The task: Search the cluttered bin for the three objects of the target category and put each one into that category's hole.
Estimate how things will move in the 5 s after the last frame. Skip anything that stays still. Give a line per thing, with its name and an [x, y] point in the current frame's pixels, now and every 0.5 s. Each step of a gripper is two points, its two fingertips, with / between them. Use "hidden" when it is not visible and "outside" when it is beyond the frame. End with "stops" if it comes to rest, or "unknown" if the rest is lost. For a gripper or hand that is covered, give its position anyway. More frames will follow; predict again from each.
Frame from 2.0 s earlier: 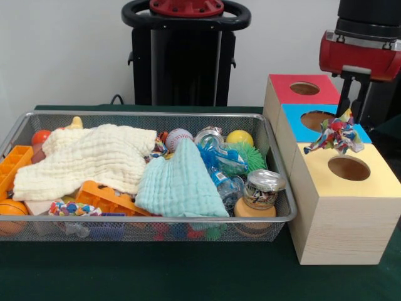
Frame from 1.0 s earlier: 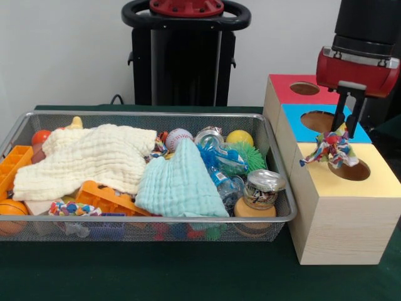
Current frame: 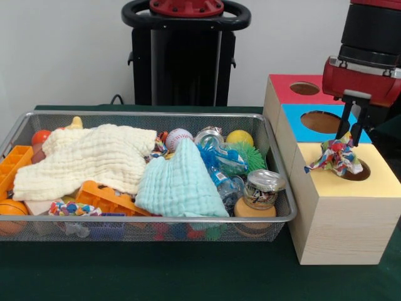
crumpled multicoloured paper: [337, 157] [339, 161] [342, 163] [345, 165] [347, 166] [349, 165] [351, 165] [351, 166] [348, 165] [345, 163] [345, 162]
gripper: [342, 143]/[342, 143] [343, 146]/[343, 146] [345, 150]/[345, 150] [348, 153]/[348, 153] [353, 154]/[353, 154] [357, 154]/[357, 154] [358, 154]/[358, 154] [358, 155]/[358, 155] [353, 155]/[350, 154] [358, 159]/[329, 152] [348, 156]/[320, 149]

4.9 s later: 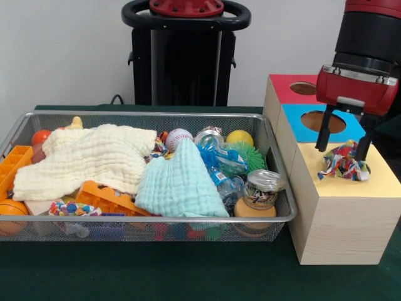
gripper: [350, 157]/[322, 149] [347, 153]/[319, 146] [356, 152]/[327, 144] [366, 145]/[337, 138] [364, 145]/[334, 138] [345, 174]/[314, 167] [341, 181]/[311, 174] [355, 176]/[324, 170] [355, 169]/[324, 163] [356, 171]/[326, 165] [371, 170]/[341, 165]

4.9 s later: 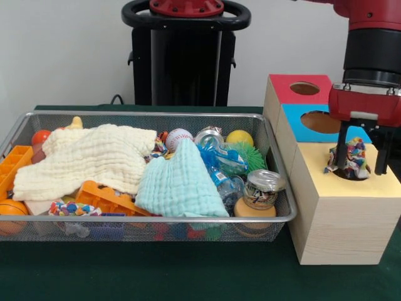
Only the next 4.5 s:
crumpled multicoloured paper: [350, 160] [349, 159] [347, 154] [348, 148] [351, 145] [349, 148] [347, 153] [349, 154] [350, 154] [351, 157]
gripper: [370, 171]/[341, 165] [361, 166]/[332, 161] [341, 163]/[314, 158] [346, 150]/[318, 146] [350, 149]/[323, 145] [346, 142]/[318, 138] [324, 136]/[324, 136] [329, 135]/[329, 135] [333, 135]/[333, 135] [332, 142]/[332, 142]

